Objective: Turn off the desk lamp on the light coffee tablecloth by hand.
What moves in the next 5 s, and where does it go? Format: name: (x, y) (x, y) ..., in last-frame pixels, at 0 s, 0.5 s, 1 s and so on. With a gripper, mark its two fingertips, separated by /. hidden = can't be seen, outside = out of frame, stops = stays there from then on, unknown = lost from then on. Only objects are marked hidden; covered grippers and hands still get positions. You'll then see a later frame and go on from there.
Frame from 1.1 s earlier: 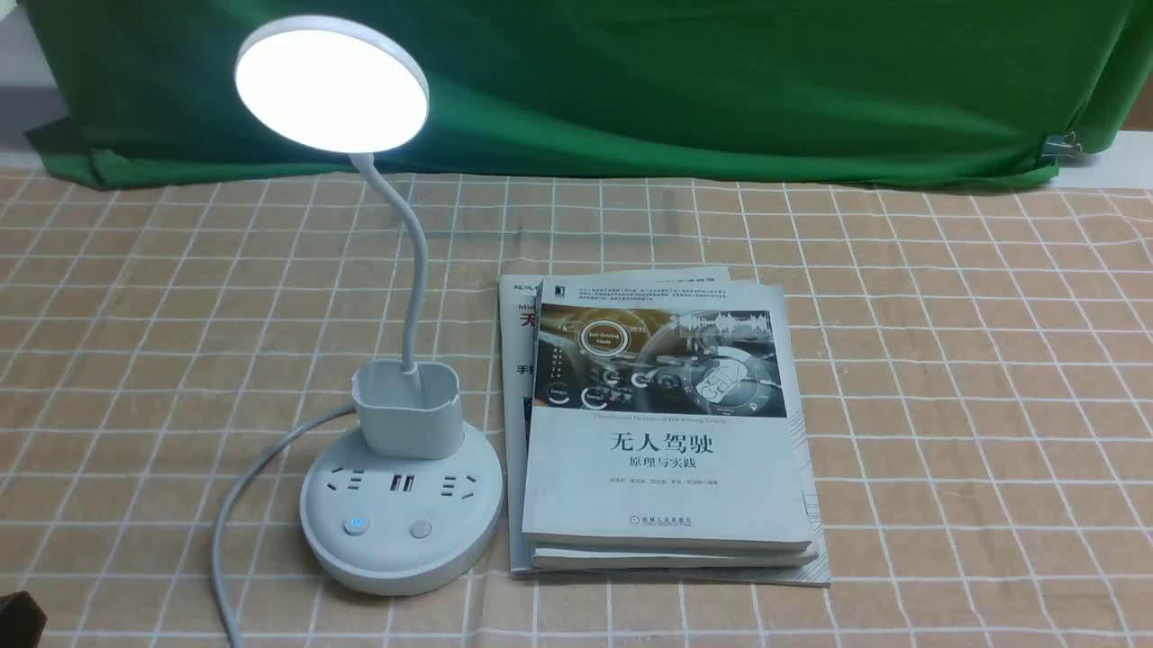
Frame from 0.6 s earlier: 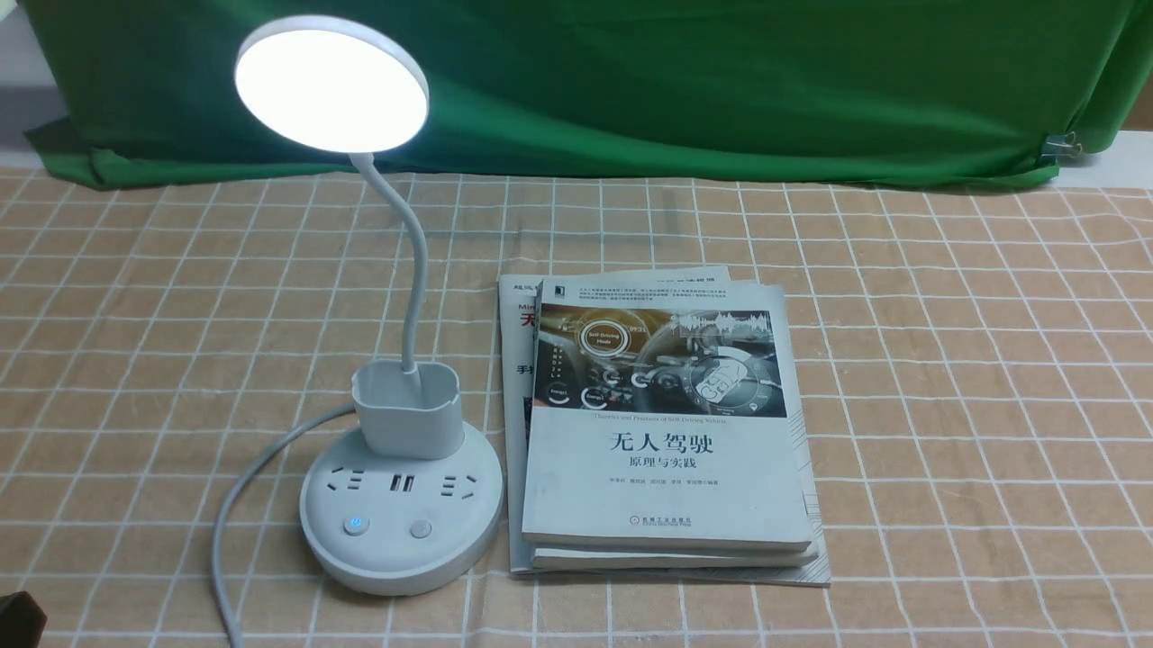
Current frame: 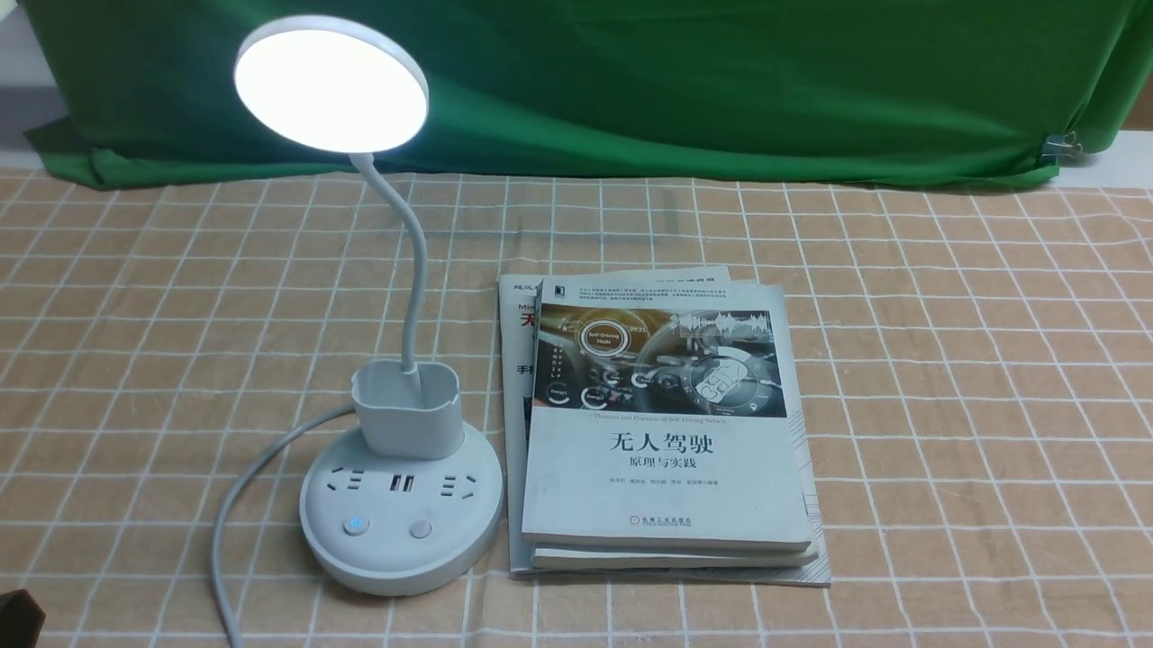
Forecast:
robot's left gripper: outside outside (84, 536)/(84, 536) (238, 576)/(238, 576) (415, 533)/(415, 533) (421, 547)/(421, 547) (427, 520)/(427, 520) (432, 545)/(432, 545) (435, 508)/(435, 508) (434, 548)/(434, 548) (411, 482)/(411, 482)

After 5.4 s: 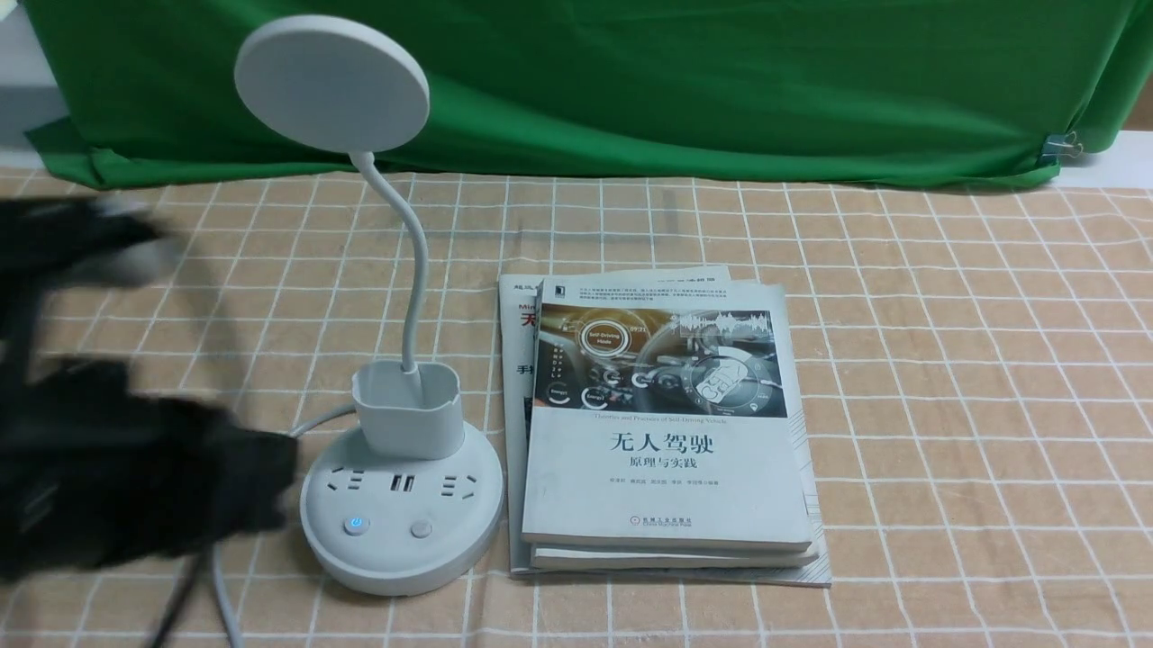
robot's left gripper: (280, 465)/(280, 465) (190, 533)/(190, 533) (210, 621)/(210, 621) (81, 584)/(82, 584) outside (6, 615)/(6, 615) (11, 623)/(12, 623) (30, 625)/(31, 625) stops

